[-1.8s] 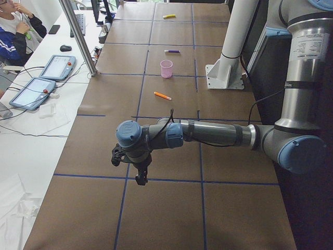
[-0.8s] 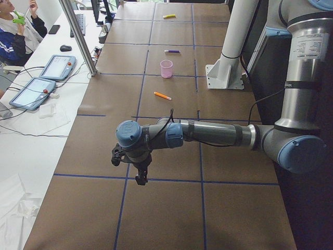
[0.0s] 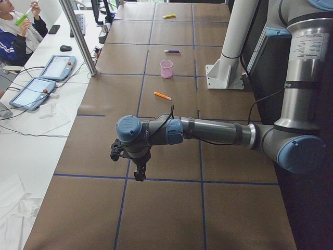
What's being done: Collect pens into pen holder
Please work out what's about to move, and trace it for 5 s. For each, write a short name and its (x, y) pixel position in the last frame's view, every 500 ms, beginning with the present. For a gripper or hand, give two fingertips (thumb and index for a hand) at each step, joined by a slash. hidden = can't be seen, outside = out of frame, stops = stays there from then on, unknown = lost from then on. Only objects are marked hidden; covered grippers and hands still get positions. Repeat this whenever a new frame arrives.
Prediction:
green pen: hidden hidden hidden (151, 139) (151, 139) (151, 139) (151, 139) (151, 139) (151, 138) (151, 138) (150, 126)
white stick with green handle: (28, 12) (25, 12) (23, 12) (22, 12) (23, 11) (24, 10) (26, 8) (30, 6) (33, 4) (37, 7) (40, 8)
hand on the left: (24, 20)/(30, 22) (21, 20)/(26, 21) (17, 20)/(22, 19) (17, 20)/(21, 19) (21, 22)/(26, 23) (26, 25)/(31, 26) (28, 26)/(33, 28) stops
hand on the right: (32, 6)/(33, 3) (31, 7)/(32, 4) (30, 8)/(30, 5) (29, 8)/(29, 5) (29, 7)/(29, 4) (30, 6)/(30, 2) (34, 5)/(35, 2) (39, 4)/(42, 1) (43, 3)/(46, 2) (40, 6)/(43, 3) (41, 7)/(43, 5)
robot's left gripper: (144, 177)/(149, 159) (139, 158)/(146, 141) (139, 138)/(146, 125) (142, 136)/(148, 123) (144, 139)/(149, 127) (144, 141)/(148, 129) (142, 142)/(146, 130) (143, 141)/(148, 129) (144, 141)/(148, 131) (145, 141)/(148, 134) (146, 138)/(146, 136)

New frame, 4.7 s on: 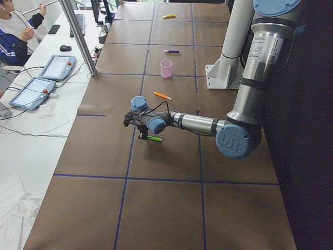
green pen: (151, 138) (149, 119) (147, 101) (144, 82) hidden hidden hidden hidden hidden (163, 61) (164, 63)
white stick with green handle: (38, 8) (41, 9) (43, 10) (45, 10) (44, 10) (44, 10) (44, 10) (47, 9) (49, 8) (48, 8) (39, 10)
hand on the right: (40, 7)/(42, 4) (41, 8)/(44, 6) (43, 9)/(46, 8) (44, 9)/(49, 9) (44, 8)/(48, 7) (44, 6)/(47, 4) (44, 6)/(47, 3) (46, 9)/(49, 7) (49, 12)/(52, 11) (49, 14)/(53, 12) (46, 11)/(51, 9)
robot's left gripper: (146, 139)/(147, 136) (145, 134)/(146, 132) (137, 105)/(138, 103) (137, 75)/(139, 74) (148, 58)/(149, 57) (159, 51)/(161, 49) (163, 49)/(165, 47) (158, 46)/(160, 44) (154, 50)/(156, 49) (155, 51)/(156, 50) (157, 54)/(158, 53)

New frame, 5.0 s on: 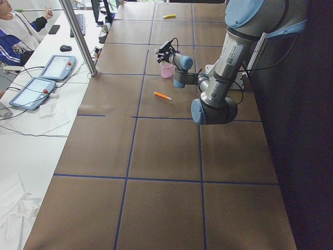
white stick with green handle: (39, 10) (46, 8) (47, 8) (46, 7) (47, 7) (48, 6) (49, 8) (51, 9) (50, 10) (44, 9) (41, 8)
robot's left gripper: (157, 54)/(159, 53) (160, 56)/(161, 55) (160, 58)/(162, 55) (158, 58)/(165, 51) (150, 54)/(158, 45) (141, 60)/(148, 49) (131, 79)/(138, 66) (131, 94)/(136, 79) (133, 97)/(138, 83) stops
robot's right gripper: (163, 0)/outside (163, 0)/outside (163, 0)/outside (163, 0)/outside (162, 0)/outside (162, 1)/outside (164, 6)/(163, 3) (167, 12)/(165, 7) (167, 15)/(165, 11) (167, 17)/(165, 13) (167, 18)/(166, 14)

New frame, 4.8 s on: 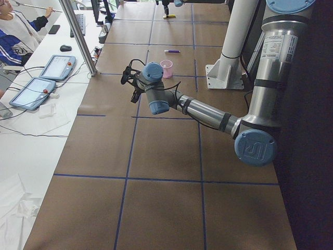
yellow pen: (169, 16) (169, 16) (168, 16) (166, 14) (159, 9) (153, 4) (152, 15) (151, 26) (151, 33) hidden hidden
white stick with green handle: (40, 8) (43, 10) (46, 12) (48, 13) (48, 10) stops
robot's left gripper: (133, 99)/(139, 85) (133, 99)/(139, 85) (133, 99)/(139, 85) (133, 100)/(139, 86) (137, 103)/(142, 89) (145, 104)/(150, 91) (151, 96)/(156, 84) (155, 91)/(160, 81) stops
robot's right gripper: (167, 18)/(166, 13) (167, 18)/(166, 16) (167, 18)/(167, 17) (164, 15)/(163, 15) (156, 8)/(155, 8) (148, 3)/(148, 2) (143, 11)/(143, 10) (143, 20)/(143, 20) (148, 35)/(148, 34) (155, 44)/(155, 44) (158, 49)/(157, 49)

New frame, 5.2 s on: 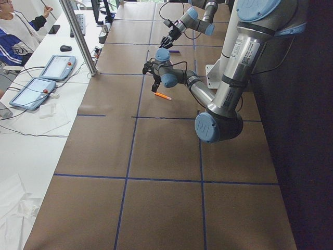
white stick with green handle: (47, 9) (47, 9) (47, 9) (50, 10) stops
hand on the right: (46, 9)/(52, 8) (49, 12)/(54, 12) (51, 15)/(56, 17) (50, 12)/(54, 12) (50, 12)/(54, 11) (50, 13)/(54, 12) (51, 16)/(55, 16) (51, 19)/(56, 19) (52, 18)/(56, 19) (52, 17)/(57, 18) (50, 14)/(55, 16)
robot's left gripper: (155, 92)/(160, 82) (155, 93)/(160, 83) (155, 94)/(160, 84) (155, 93)/(160, 84) (155, 94)/(160, 84) (155, 93)/(160, 83) (155, 92)/(160, 82) (156, 94)/(161, 84) (156, 94)/(162, 86) (160, 96)/(165, 88) (160, 97)/(165, 89)
robot's right gripper: (158, 51)/(158, 50) (159, 55)/(159, 54) (161, 57)/(160, 56) (161, 59)/(160, 58) (162, 60)/(160, 58) (164, 59)/(160, 54) (158, 51)/(154, 47) (155, 36)/(153, 32) (153, 31)/(154, 27) stops

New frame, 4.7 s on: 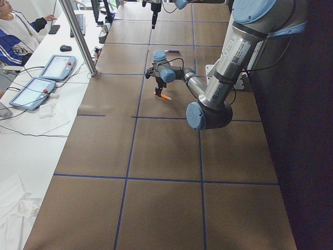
orange pen: (163, 96) (163, 96) (163, 96) (163, 96) (163, 95) (159, 83) (155, 70) (153, 58) (155, 48) hidden hidden
white stick with green handle: (54, 12) (50, 11) (46, 10) (42, 11) (37, 12) (38, 10) (39, 9) (40, 9) (44, 13) (38, 11) (41, 11)
hand on the right: (52, 16)/(57, 18) (49, 13)/(54, 14) (46, 11)/(50, 11) (45, 11)/(50, 11) (46, 12)/(51, 13) (43, 10)/(47, 9) (40, 7)/(42, 5) (38, 5)/(40, 1) (40, 5)/(42, 1) (42, 10)/(46, 9) (44, 12)/(48, 11)
robot's left gripper: (160, 97)/(165, 88) (159, 98)/(164, 90) (158, 99)/(162, 92) (158, 97)/(161, 93) (159, 96)/(160, 94) (157, 94)/(158, 92) (148, 78)/(149, 77) (150, 55)/(151, 53) (154, 46)/(155, 44) (156, 51)/(157, 49) (158, 52)/(160, 50)
robot's right gripper: (153, 29)/(154, 24) (153, 29)/(155, 24) (153, 29)/(155, 24) (153, 29)/(155, 24) (154, 28)/(155, 24) (154, 28)/(156, 23) (157, 28)/(159, 24) (158, 30)/(160, 25) (158, 32)/(160, 27) stops

